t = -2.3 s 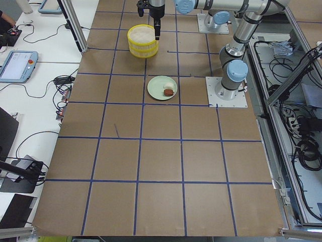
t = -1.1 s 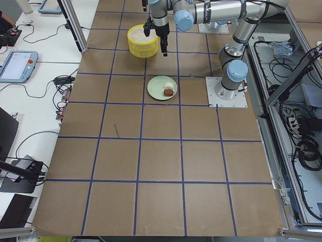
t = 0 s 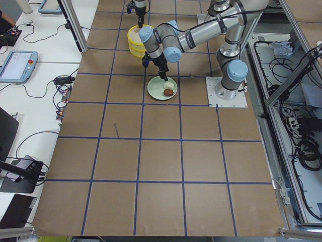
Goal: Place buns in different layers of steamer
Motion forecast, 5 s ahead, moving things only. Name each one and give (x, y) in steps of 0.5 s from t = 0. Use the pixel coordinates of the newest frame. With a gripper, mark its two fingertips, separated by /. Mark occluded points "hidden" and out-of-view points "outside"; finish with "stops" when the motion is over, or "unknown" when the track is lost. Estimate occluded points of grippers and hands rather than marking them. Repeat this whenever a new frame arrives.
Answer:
white bun: (169, 86) (169, 86) (163, 73) (157, 59) (151, 45) (145, 38) (139, 42) (139, 43) hidden hidden hidden
yellow steamer layer with liner: (142, 38) (142, 38) (142, 32) (141, 25) (141, 18) (142, 19) (142, 20) (140, 24) (140, 29) (140, 34) (140, 36)
right black gripper: (165, 81)/(167, 79) (167, 85)/(170, 84) (163, 73)/(165, 71) (157, 59)/(158, 57) (152, 45)/(151, 42) (146, 38)/(146, 36) (146, 44)/(147, 40) (148, 59)/(149, 55) (155, 76)/(155, 71) (163, 92)/(164, 86) (167, 97)/(168, 91)
left black gripper: (140, 28)/(140, 25) (142, 30)/(142, 28) (142, 24)/(142, 22) (142, 18)/(142, 15) (142, 11)/(142, 9) (143, 11)/(143, 9) (143, 12)/(143, 10) (143, 16)/(143, 14) (143, 20)/(143, 18) (143, 25)/(143, 23) (143, 26)/(143, 24)

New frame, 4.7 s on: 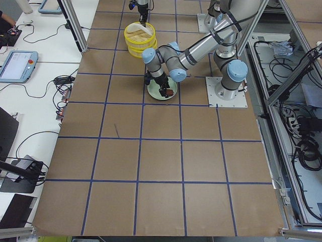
brown bun: (169, 93) (169, 93) (161, 81) (152, 67) (144, 54) (144, 36) (145, 27) (144, 24) (143, 26) (141, 29) (140, 32)
right black gripper: (166, 97)/(168, 91) (167, 96)/(168, 91) (160, 83)/(160, 79) (151, 69)/(152, 65) (143, 55)/(143, 52) (144, 36)/(144, 33) (145, 27)/(145, 24) (144, 25)/(144, 22) (142, 27)/(143, 24) (140, 30)/(141, 27) (139, 33)/(140, 30)

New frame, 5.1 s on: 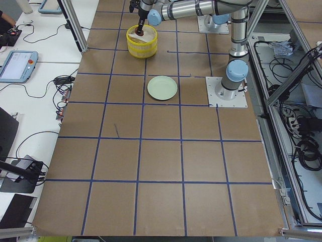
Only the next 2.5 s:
brown bun: (139, 33) (140, 33) (139, 37) (138, 41) stops
right black gripper: (138, 33)/(139, 31) (140, 33)/(141, 30) (140, 33)/(141, 30) (139, 33)/(140, 29) (149, 35)/(150, 32) (159, 38)/(159, 34)

